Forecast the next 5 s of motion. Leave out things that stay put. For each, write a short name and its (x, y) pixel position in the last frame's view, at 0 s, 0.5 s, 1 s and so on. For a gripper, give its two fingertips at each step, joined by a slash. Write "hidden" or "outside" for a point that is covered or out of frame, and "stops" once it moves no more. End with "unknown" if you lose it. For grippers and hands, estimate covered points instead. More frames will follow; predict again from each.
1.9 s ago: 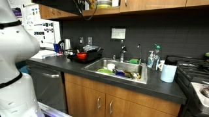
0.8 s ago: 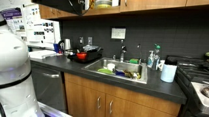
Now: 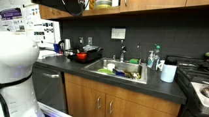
small olive-green box: hidden (79, 2) (80, 5) (82, 11) (82, 16) (82, 19) (81, 23) (81, 27) (79, 29) (75, 30) (73, 32)
gripper: outside outside outside (84, 4)/(81, 3) (86, 9)/(82, 9) (86, 13)/(82, 12) (84, 16)/(81, 16) (83, 21)/(80, 21) (82, 23)/(78, 23) (78, 26)/(75, 25) (74, 27)/(70, 26)

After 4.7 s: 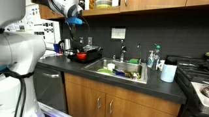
small olive-green box: (73, 31) (73, 32) (72, 34) (73, 38) (72, 40) (69, 42) (66, 43) (63, 44) (61, 45) (60, 45) (59, 46)
gripper: (76, 27)/(73, 26) (72, 27)/(69, 26) (75, 29)/(72, 29) (76, 33)/(72, 32) (75, 36)/(72, 35) (73, 37)/(70, 37) (69, 37)/(66, 37) (67, 39)/(64, 38) (64, 38)/(60, 38) (63, 39)/(59, 39) (61, 41)/(58, 41)

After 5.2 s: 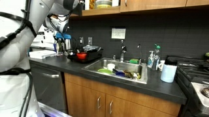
small olive-green box: (59, 46) (58, 48) (56, 48) (54, 47) (52, 46) (51, 46) hidden hidden hidden hidden hidden
gripper: (61, 42)/(58, 42) (60, 44)/(57, 44) (58, 44)/(54, 44) (57, 44)/(53, 44) (54, 43)/(50, 42) (54, 42)/(51, 42) (58, 35)/(55, 34) (53, 38)/(49, 38) (49, 42)/(46, 43) (56, 42)/(53, 42) (58, 42)/(55, 43)

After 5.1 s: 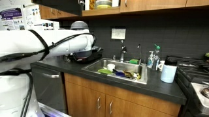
gripper: (58, 43)/(55, 43) (56, 45)/(53, 46) (56, 46)/(53, 47) (56, 47)/(53, 47) (57, 46)/(51, 47) (57, 44)/(49, 45) (54, 41)/(47, 42) (55, 35)/(47, 37) (61, 33)/(53, 35) (64, 29)/(56, 31) (71, 29)/(65, 32)

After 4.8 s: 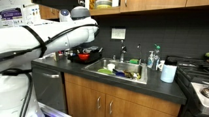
gripper: (68, 29)/(62, 31) (74, 29)/(67, 32) (77, 29)/(70, 32) (81, 29)/(75, 33) (85, 26)/(79, 30) (88, 21)/(82, 26) (88, 20)/(82, 23) (87, 15)/(80, 18) (87, 13)/(79, 16) (83, 5)/(75, 7) outside

